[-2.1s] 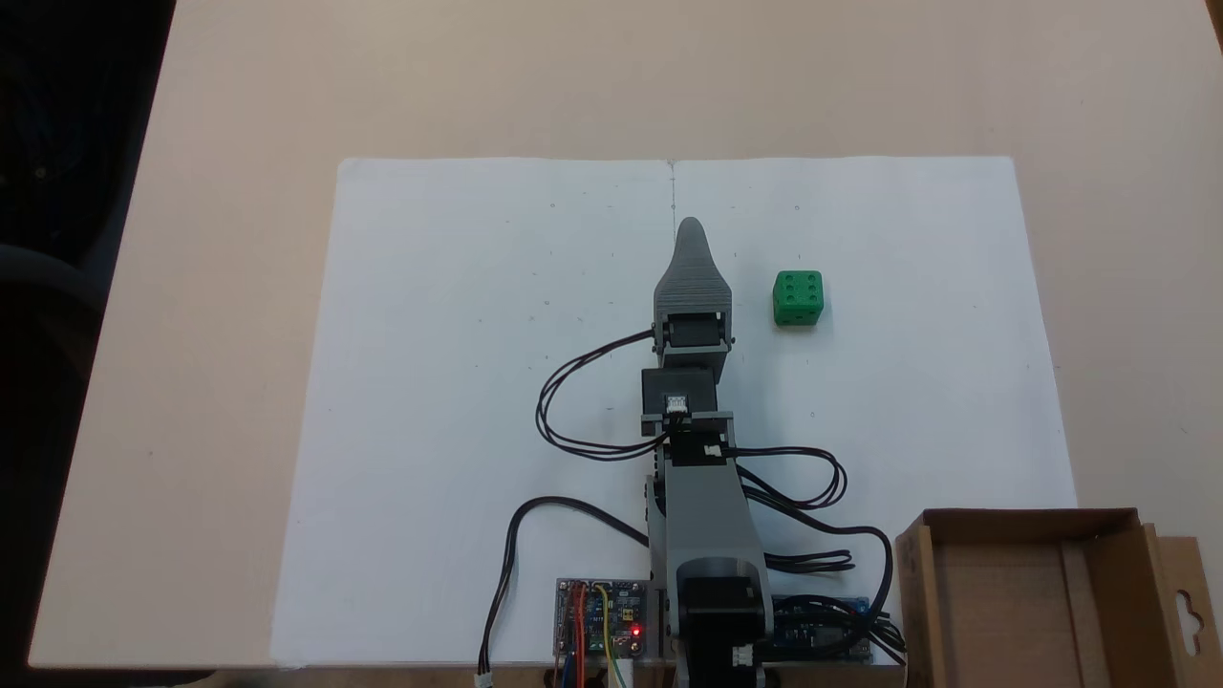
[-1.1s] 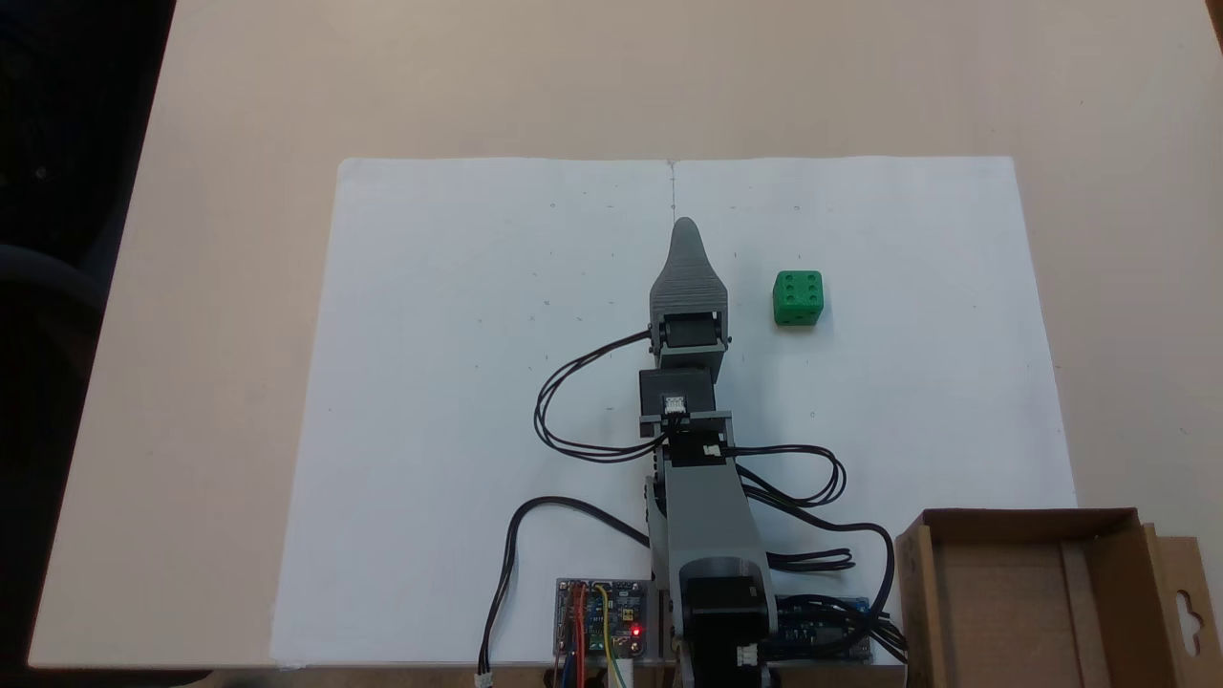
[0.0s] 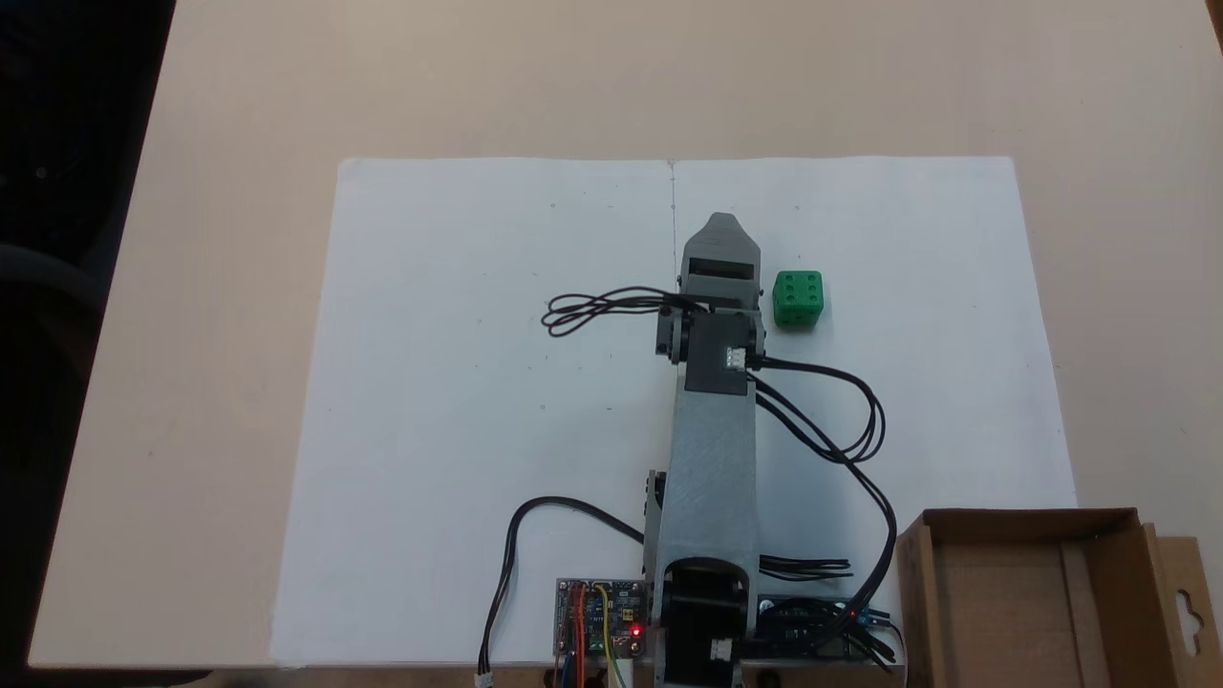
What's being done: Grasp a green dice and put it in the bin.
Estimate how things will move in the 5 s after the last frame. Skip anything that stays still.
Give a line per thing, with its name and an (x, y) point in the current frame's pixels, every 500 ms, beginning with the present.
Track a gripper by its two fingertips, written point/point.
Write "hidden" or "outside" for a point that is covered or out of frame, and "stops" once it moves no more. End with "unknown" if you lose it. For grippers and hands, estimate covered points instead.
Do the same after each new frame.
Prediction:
gripper: (716, 192)/(707, 259) (790, 161)/(773, 228) (789, 210)/(789, 275) (789, 220)/(790, 282) (796, 224)/(797, 284) (795, 228)/(796, 287) (794, 229)/(796, 287) (808, 240)/(809, 297) (808, 247)/(808, 302) (805, 246)/(806, 298) (804, 262)/(804, 301)

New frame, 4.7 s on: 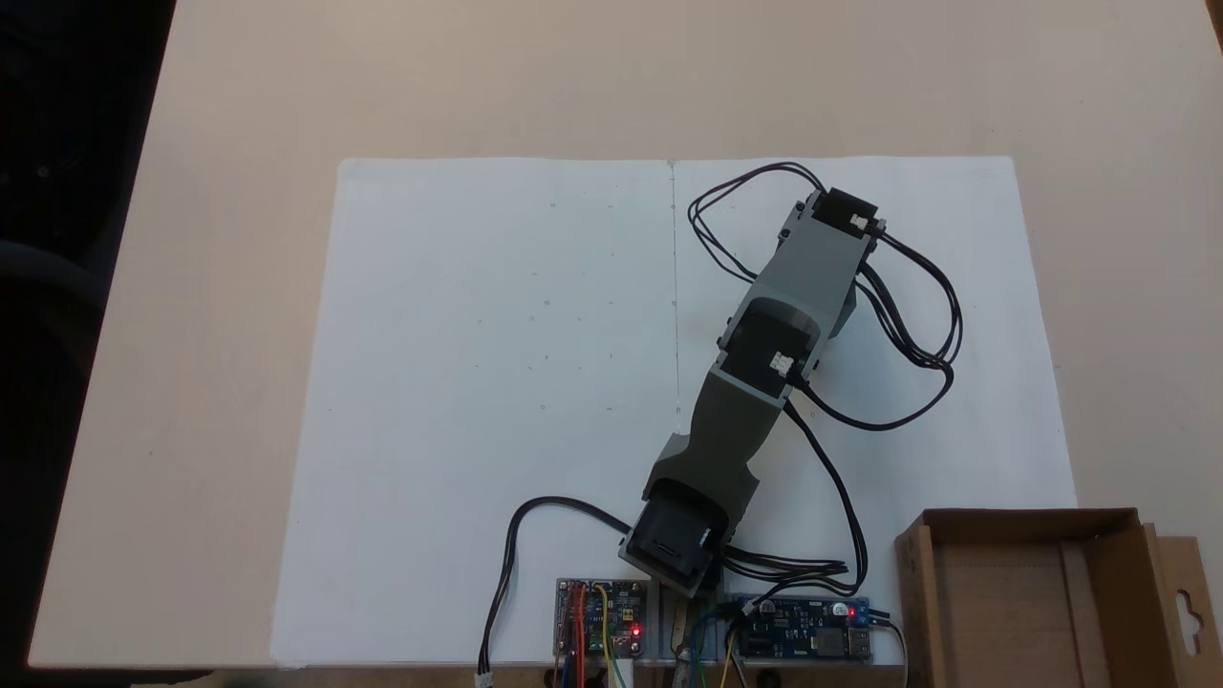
gripper: (805, 255)/(806, 298) (804, 268)/(804, 301) (807, 271)/(808, 301) (873, 197)/(865, 232) (1118, 253)/(1084, 283) (1205, 484)/(1156, 495) (1166, 594)/(1120, 598) (1176, 587)/(1100, 600) outside/(1142, 499) (1127, 121)/(1059, 185) outside/(804, 74)

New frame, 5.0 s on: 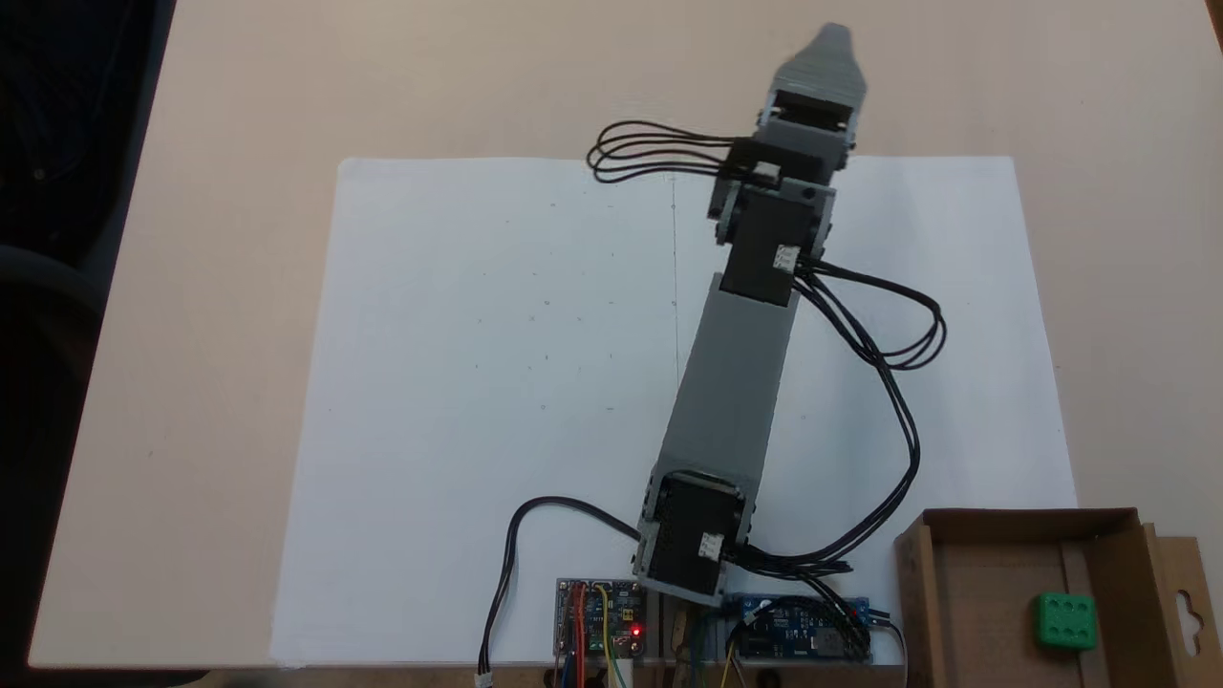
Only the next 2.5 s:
gripper: outside/(804, 74) (726, 122)/(715, 188) (703, 219)/(697, 272) (699, 227)/(693, 269) (696, 213)/(689, 234) (701, 215)/(693, 228)

